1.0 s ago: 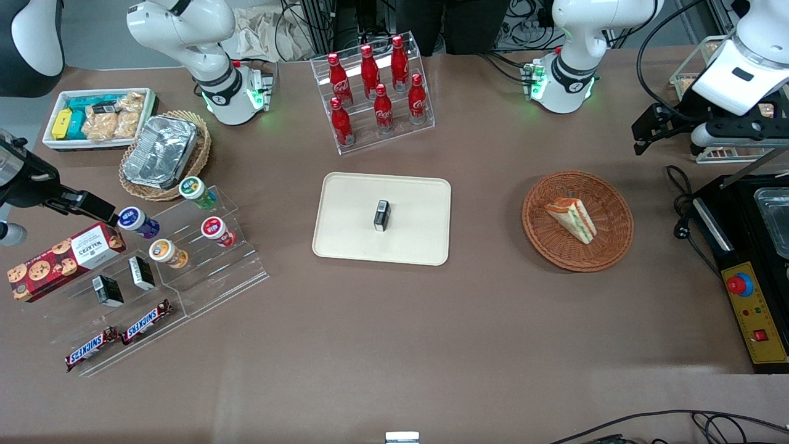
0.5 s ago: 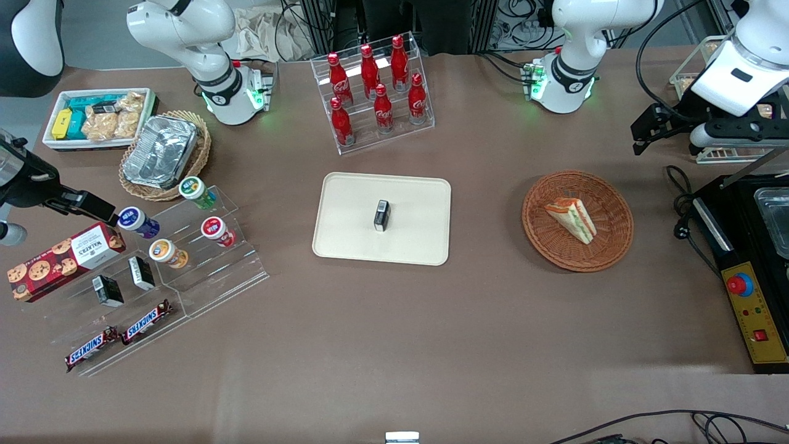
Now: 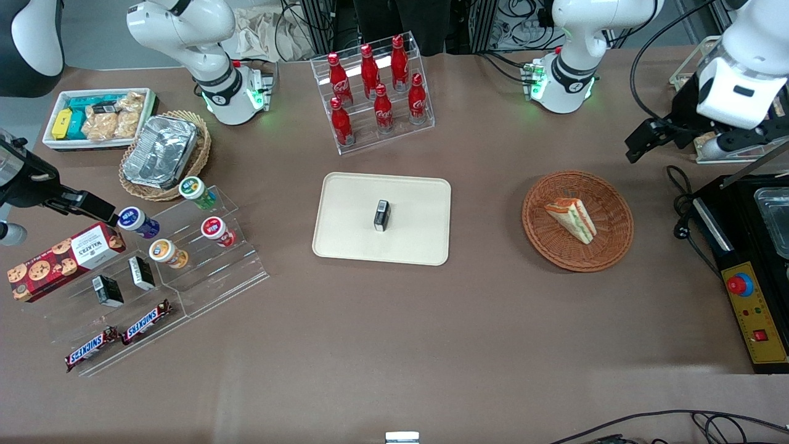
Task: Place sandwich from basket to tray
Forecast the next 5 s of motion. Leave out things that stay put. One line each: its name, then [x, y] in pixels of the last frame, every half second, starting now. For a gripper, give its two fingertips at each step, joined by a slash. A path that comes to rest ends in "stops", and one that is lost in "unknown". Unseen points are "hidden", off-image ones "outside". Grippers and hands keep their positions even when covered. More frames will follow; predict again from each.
wrapped triangular sandwich: [572, 220] [572, 220] [572, 220] [572, 220] [572, 220] [572, 220] [572, 220] [572, 220] [576, 220] [603, 202] [625, 185]
gripper: [632, 160]/[676, 147] [616, 170]/[649, 146] [604, 189]/[631, 164] [586, 203]/[608, 179] [569, 211]/[591, 189] [565, 216]/[586, 194] [562, 220]/[582, 199] [564, 219]/[576, 207] [570, 217]/[575, 212] [600, 193]/[604, 189] [626, 170]/[633, 167]

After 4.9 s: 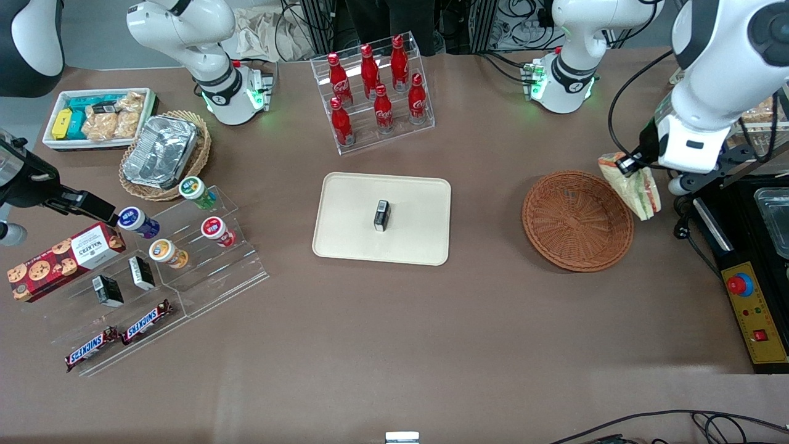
wrapped triangular sandwich: [631, 184] [603, 187] [545, 186] [479, 196] [436, 209] [434, 214] [433, 219] stops
gripper: [626, 174]/[632, 170] [597, 162]/[605, 162] [539, 159]/[546, 159] [472, 173]/[478, 173] [431, 186]/[437, 187] [424, 201]/[430, 201] [428, 209]/[433, 210] [421, 209]/[442, 212] [427, 199]/[463, 201] [475, 205]/[517, 204] [542, 209]/[583, 211]

